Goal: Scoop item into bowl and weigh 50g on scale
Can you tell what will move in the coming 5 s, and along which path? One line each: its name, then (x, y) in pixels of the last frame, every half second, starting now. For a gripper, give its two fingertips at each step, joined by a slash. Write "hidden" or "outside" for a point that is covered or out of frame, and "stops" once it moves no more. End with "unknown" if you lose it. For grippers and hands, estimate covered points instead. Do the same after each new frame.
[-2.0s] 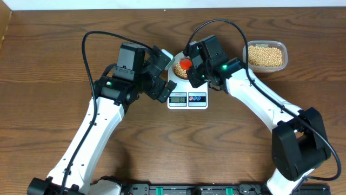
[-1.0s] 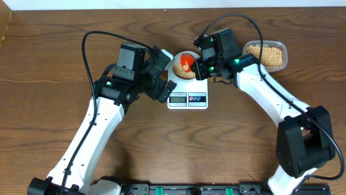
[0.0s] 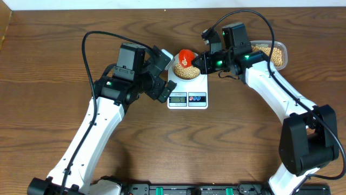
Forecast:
red measuring scoop: (192, 60) (196, 63) (192, 67) (189, 68) (189, 69) (191, 65) (192, 63) (199, 56) (208, 48) (237, 37) (264, 46)
robot's right gripper: (193, 62)/(193, 62) (196, 66)/(196, 66) (191, 71)/(191, 71) (188, 74)/(188, 74) (189, 74)/(189, 74) (192, 66)/(192, 66) (193, 66)/(193, 66) (192, 61)/(192, 61) (209, 51)/(209, 51) (244, 40)/(244, 40) (266, 49)/(266, 49)

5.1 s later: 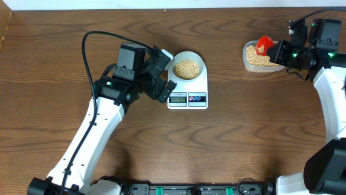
red measuring scoop: (270, 48) (276, 50) hidden hidden hidden hidden hidden hidden hidden (267, 64) (267, 64)
robot's right gripper: (268, 51)/(268, 51) (280, 54)/(280, 54) (274, 55)/(274, 55) (279, 53)/(279, 53) (271, 44)/(271, 44) (264, 45)/(264, 45) (261, 54)/(261, 54) (251, 50)/(264, 67) (250, 59)/(268, 77) (250, 66)/(270, 82) (259, 69)/(285, 82)

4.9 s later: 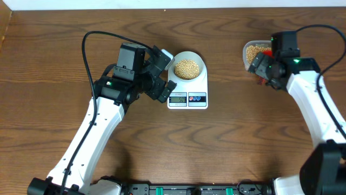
robot's left gripper: (154, 68)/(175, 85) (154, 68)/(175, 85) (154, 68)/(175, 85) (154, 68)/(175, 85) (154, 68)/(175, 85) (154, 68)/(175, 85) (154, 68)/(175, 85) (155, 69)/(175, 86) (158, 78)/(177, 92) (165, 85)/(186, 96) (164, 90)/(187, 97)
robot's right gripper: (256, 67)/(280, 80) (261, 70)/(289, 76) stops

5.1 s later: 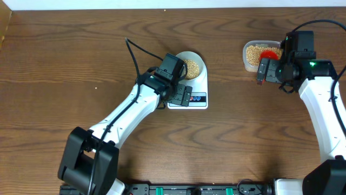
robot's left gripper: (164, 90)/(187, 97) (169, 93)/(193, 100) (169, 92)/(193, 100) (170, 83)/(194, 91) (170, 80)/(194, 88) (168, 80)/(191, 88) (147, 73)/(173, 82) (116, 83)/(145, 87) (90, 92)/(122, 91) (86, 100)/(118, 97) (84, 106)/(114, 102)

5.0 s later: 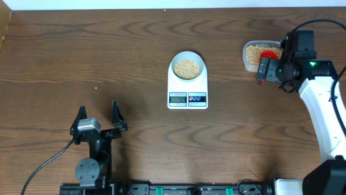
robot's left gripper: (84, 106)/(114, 102) (91, 113)/(119, 108) (95, 116)/(121, 111) stops
robot's right gripper: (261, 70)/(289, 76) (261, 70)/(289, 76) (261, 70)/(289, 76) (261, 70)/(289, 76) (261, 70)/(289, 76) (261, 70)/(289, 76) (263, 46)/(293, 51) (262, 65)/(291, 68) (258, 92)/(289, 91) (262, 103)/(293, 103) (266, 108)/(297, 109)

